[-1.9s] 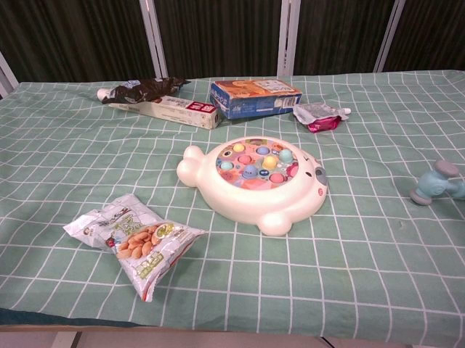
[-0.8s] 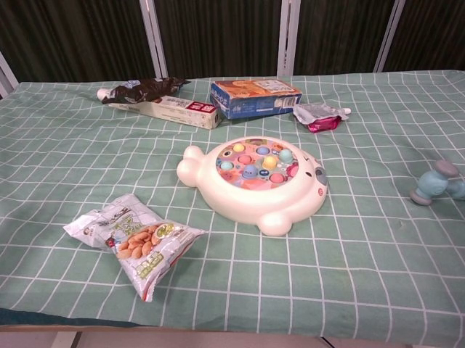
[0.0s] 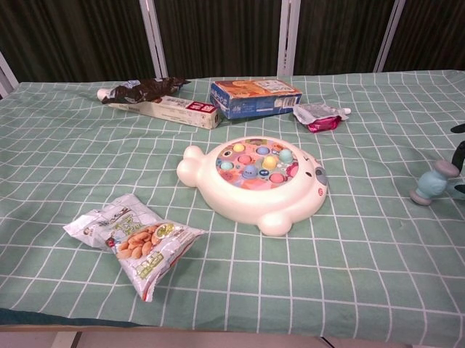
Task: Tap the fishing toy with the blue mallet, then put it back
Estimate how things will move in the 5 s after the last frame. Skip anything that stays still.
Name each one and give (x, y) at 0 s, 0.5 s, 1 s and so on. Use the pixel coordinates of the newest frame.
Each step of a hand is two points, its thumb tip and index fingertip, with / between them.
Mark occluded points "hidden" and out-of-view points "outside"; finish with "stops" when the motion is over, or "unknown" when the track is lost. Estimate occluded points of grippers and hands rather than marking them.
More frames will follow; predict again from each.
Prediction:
blue toy mallet: (458, 189) (458, 189) (458, 189) (458, 189) (457, 189) (457, 189) (455, 187) (454, 185) (453, 180) (452, 141) (401, 106)
right robot hand: (455, 188)/(453, 169) (449, 188)/(449, 165) (445, 190)/(447, 164) (445, 191)/(447, 165) (443, 192)/(448, 170) (443, 192)/(451, 180) (441, 192)/(452, 180) (437, 190)/(451, 180) (435, 185)/(450, 175) (437, 148)/(453, 137) (382, 112)/(397, 99)

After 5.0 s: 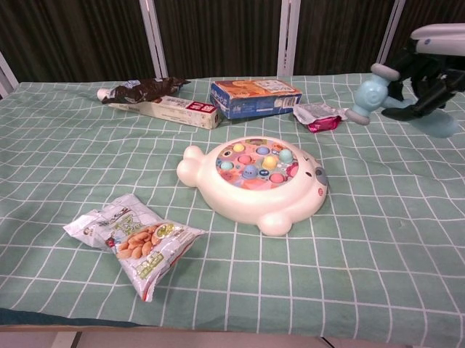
blue toy mallet: (401, 106) (294, 133) (292, 137) (286, 144) (282, 151) (283, 152) (294, 141) (301, 143) (312, 136) (319, 127) (315, 135)
right robot hand: (382, 112)/(397, 99) (278, 138)/(282, 123) (278, 144)/(280, 129) (272, 152)/(274, 137) (268, 159)/(270, 144) (270, 160)/(272, 145) (282, 150)/(283, 135) (289, 152)/(290, 136) (299, 145)/(300, 129) (306, 136)/(308, 121) (303, 144)/(304, 129)

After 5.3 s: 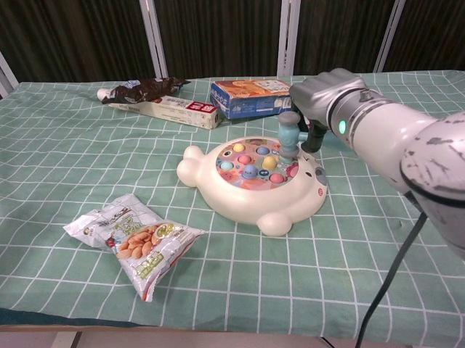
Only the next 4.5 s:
blue toy mallet: (314, 137) (355, 121) (417, 143) (448, 172) (452, 178) (458, 181) (462, 182) stops
right robot hand: (302, 147)/(303, 131) (338, 130)/(347, 114) (403, 150)/(418, 135) (434, 180)/(447, 166) (439, 185)/(445, 170) (450, 186)/(449, 169) (460, 187)/(454, 167) (464, 189)/(457, 166) (464, 189)/(451, 159) (464, 164)/(458, 126)

